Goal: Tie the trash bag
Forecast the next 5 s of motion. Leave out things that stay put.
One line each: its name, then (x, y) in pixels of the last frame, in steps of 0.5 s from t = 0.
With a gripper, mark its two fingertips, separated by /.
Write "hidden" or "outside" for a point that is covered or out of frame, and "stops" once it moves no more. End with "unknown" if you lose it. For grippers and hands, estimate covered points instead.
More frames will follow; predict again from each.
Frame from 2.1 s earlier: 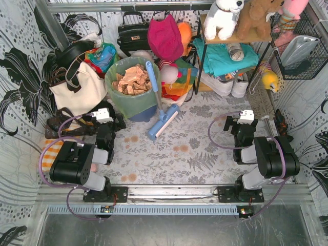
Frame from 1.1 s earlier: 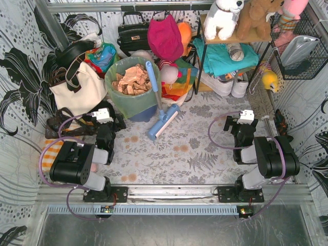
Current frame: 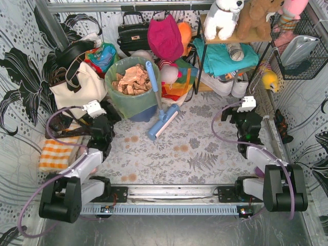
blue long-handled lint roller: (161, 109) (161, 109) (161, 109) (161, 109) (161, 108) (166, 105) (191, 90) (227, 85) (235, 84) stops
robot's left gripper: (97, 115)/(114, 108) (87, 107)/(105, 99) (85, 107)/(104, 101) (85, 108)/(104, 102) (86, 108)/(105, 102) (86, 108)/(105, 102) (86, 108)/(105, 102) (86, 108)/(105, 103) (86, 109)/(105, 103) (85, 109)/(104, 103) (82, 110)/(101, 103)
robot's right gripper: (223, 107)/(240, 106) (187, 106)/(198, 97) (168, 112)/(177, 103) (160, 115)/(167, 108) (159, 112)/(164, 106) (162, 109)/(164, 107) (194, 94)/(197, 93) (226, 93)/(229, 93) (232, 91)/(235, 91) (228, 87)/(237, 86) (233, 82)/(246, 81)

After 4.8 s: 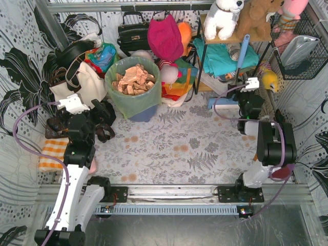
blue trash bin: (135, 91) (135, 91) (135, 91) (135, 91) (135, 91) (135, 91) (141, 97) (157, 109) (173, 123) (176, 126) (181, 124)
green trash bag with crumpled paper: (133, 87) (133, 87) (133, 87) (133, 87) (133, 87) (134, 87) (139, 94) (156, 106) (173, 120) (176, 123) (181, 121)
robot's left gripper: (83, 109)/(103, 103) (82, 106)/(100, 97) (89, 97)/(106, 86) (97, 88)/(107, 80) (102, 86)/(108, 82) (107, 85)/(107, 84) (108, 89)/(108, 89) (131, 99)/(131, 99) (149, 115)/(149, 115) (147, 116)/(157, 116) (131, 107)/(142, 105)
robot's right gripper: (230, 83)/(243, 82) (233, 82)/(246, 84) (194, 67)/(202, 69) (164, 66)/(171, 68) (153, 65)/(158, 66) (154, 67)/(156, 67) (156, 73)/(156, 74) (182, 94)/(183, 94) (199, 115)/(200, 115) (194, 115)/(203, 117) (207, 97)/(219, 99)

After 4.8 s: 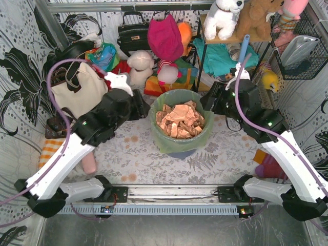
blue trash bin: (181, 124) (181, 124) (181, 124) (180, 123) (180, 121) (180, 121) (181, 121) (181, 120) (181, 120) (171, 118) (168, 118)
green trash bag with crumpled paper: (181, 121) (181, 121) (181, 121) (180, 120) (180, 118) (180, 118) (180, 118) (180, 118) (180, 118) (170, 113) (167, 112)
robot's left gripper: (139, 108)/(150, 107) (137, 120)/(147, 118) (142, 144)/(150, 141) (152, 149)/(159, 146) (156, 149)/(160, 148) (153, 146)/(153, 146) (153, 143)/(157, 141) (157, 144)/(159, 143) (154, 141)/(154, 141) (145, 137)/(145, 137) (144, 133)/(144, 133)
robot's right gripper: (201, 100)/(213, 102) (224, 105)/(231, 108) (211, 133)/(215, 136) (200, 139)/(205, 142) (198, 140)/(202, 143) (203, 136)/(207, 138) (206, 134)/(209, 136) (206, 134)/(210, 136) (211, 129)/(214, 131) (187, 118)/(191, 116) (179, 117)/(184, 114)

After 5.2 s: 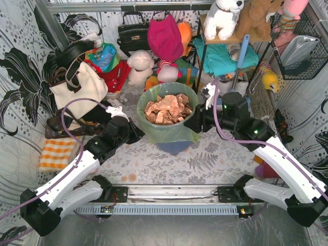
robot's left gripper: (144, 133)/(144, 133) (142, 141)/(146, 140) (148, 142)/(154, 139) (152, 139)/(154, 138) (148, 136)/(148, 136) (141, 138)/(141, 138) (137, 138)/(137, 138) (137, 138)/(137, 138) (135, 137)/(137, 136) (130, 139)/(138, 134) (136, 133)/(141, 130)
robot's right gripper: (184, 123)/(189, 120) (197, 127)/(203, 126) (207, 120)/(213, 121) (211, 119)/(218, 119) (186, 116)/(192, 113) (144, 137)/(148, 128) (141, 147)/(144, 139) (138, 147)/(142, 140) (141, 142)/(141, 142) stops

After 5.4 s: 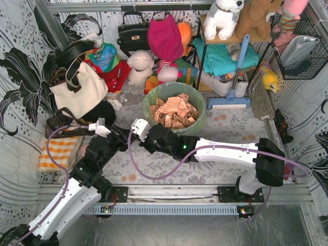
robot's left gripper: (137, 136)/(141, 132) (142, 138)/(145, 135) (140, 136)/(140, 136) (136, 137)/(136, 137) (138, 130)/(138, 130) (146, 121)/(146, 121) (150, 117)/(150, 117) (149, 115)/(149, 115) (145, 119)/(145, 119) (142, 118)/(142, 118) (147, 122)/(147, 122)
robot's right gripper: (140, 141)/(140, 141) (140, 141)/(140, 141) (140, 142)/(140, 142) (139, 138)/(145, 129) (194, 89)/(205, 88) (217, 114)/(224, 117) (200, 122)/(204, 126) (198, 126)/(199, 127) (207, 128)/(207, 128) (212, 117)/(212, 117) (207, 121)/(210, 123)

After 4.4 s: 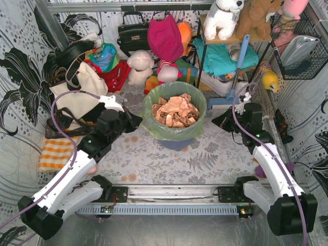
blue trash bin: (176, 116) (176, 116) (176, 116) (174, 116) (173, 116) (174, 119) (174, 122) stops
robot's left gripper: (142, 118)/(142, 118) (145, 121)/(145, 121) (149, 124)/(149, 124) (149, 124)/(149, 124) (147, 124)/(147, 124) (144, 126)/(144, 126) (142, 117)/(142, 117) (142, 111)/(142, 111) (143, 99)/(143, 99) (145, 107)/(145, 107) (146, 120)/(146, 120)
robot's right gripper: (212, 120)/(212, 120) (209, 118)/(211, 119) (200, 122)/(204, 125) (193, 128)/(195, 129) (198, 127)/(198, 127) (206, 120)/(206, 120) (206, 111)/(206, 111) (209, 103)/(209, 103) (206, 88)/(206, 88) (207, 102)/(211, 103) (200, 122)/(204, 124)

